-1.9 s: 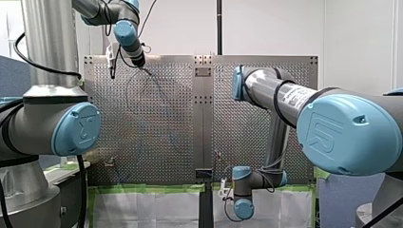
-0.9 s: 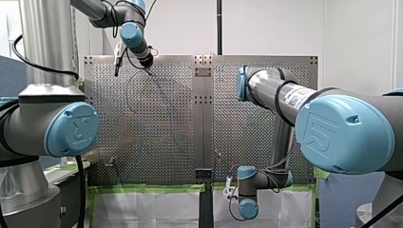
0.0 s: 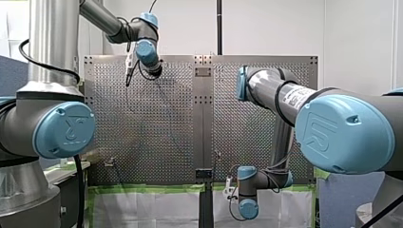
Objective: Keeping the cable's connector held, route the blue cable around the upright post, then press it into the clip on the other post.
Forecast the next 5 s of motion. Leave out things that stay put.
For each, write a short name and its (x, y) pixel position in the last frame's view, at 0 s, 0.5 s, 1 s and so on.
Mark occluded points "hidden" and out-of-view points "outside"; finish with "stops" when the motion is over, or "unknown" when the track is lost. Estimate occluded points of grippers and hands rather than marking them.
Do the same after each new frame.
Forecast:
robot's left gripper: (160, 71) (166, 80) (164, 80) (163, 87) (165, 91) (166, 99) (167, 98) (167, 103) (168, 109) (168, 120) (170, 126)

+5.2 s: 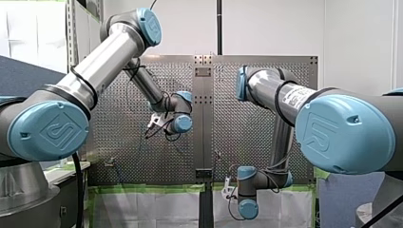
robot's left gripper: (170, 129) (171, 140) (171, 141) (171, 149) (173, 149) (174, 147) (175, 154) (176, 163) (181, 168) (185, 177) (190, 178)

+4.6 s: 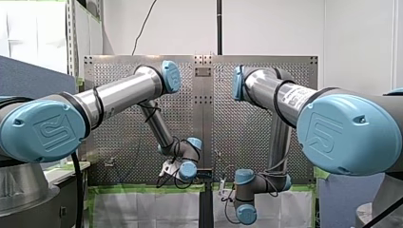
robot's left gripper: (186, 177) (191, 178) (197, 177) (200, 176) (202, 177) (202, 176) (201, 176) (201, 176) (199, 177) (201, 183) (199, 185)

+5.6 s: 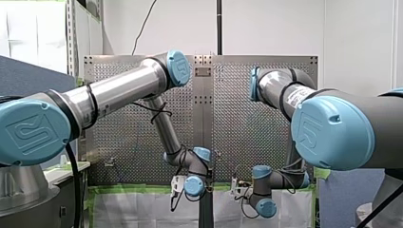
robot's left gripper: (202, 185) (202, 175) (198, 176) (200, 178) (203, 177) (201, 176) (203, 178) (204, 173) (203, 180) stops

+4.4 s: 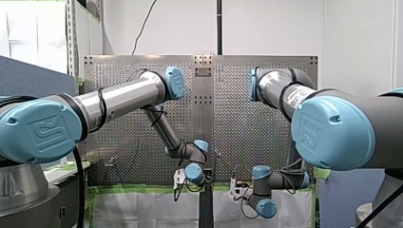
robot's left gripper: (202, 181) (200, 180) (200, 180) (201, 174) (201, 166) (203, 170) (206, 179) (215, 170) (208, 166) (205, 167) (210, 166)
robot's right gripper: (241, 188) (241, 187) (241, 188) (242, 188) (246, 187) (251, 189) (252, 181) (251, 170) (252, 170) (250, 168) (249, 166)

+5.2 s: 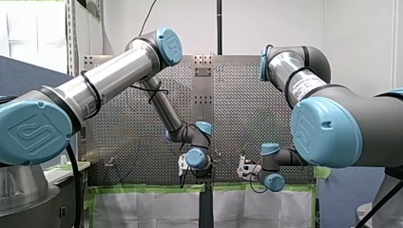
robot's left gripper: (210, 164) (212, 161) (210, 163) (209, 162) (208, 162) (210, 157) (208, 156) (209, 160) (208, 157) stops
robot's right gripper: (250, 166) (250, 158) (249, 157) (249, 164) (250, 164) (250, 163) (250, 161) (250, 160) (250, 157) stops

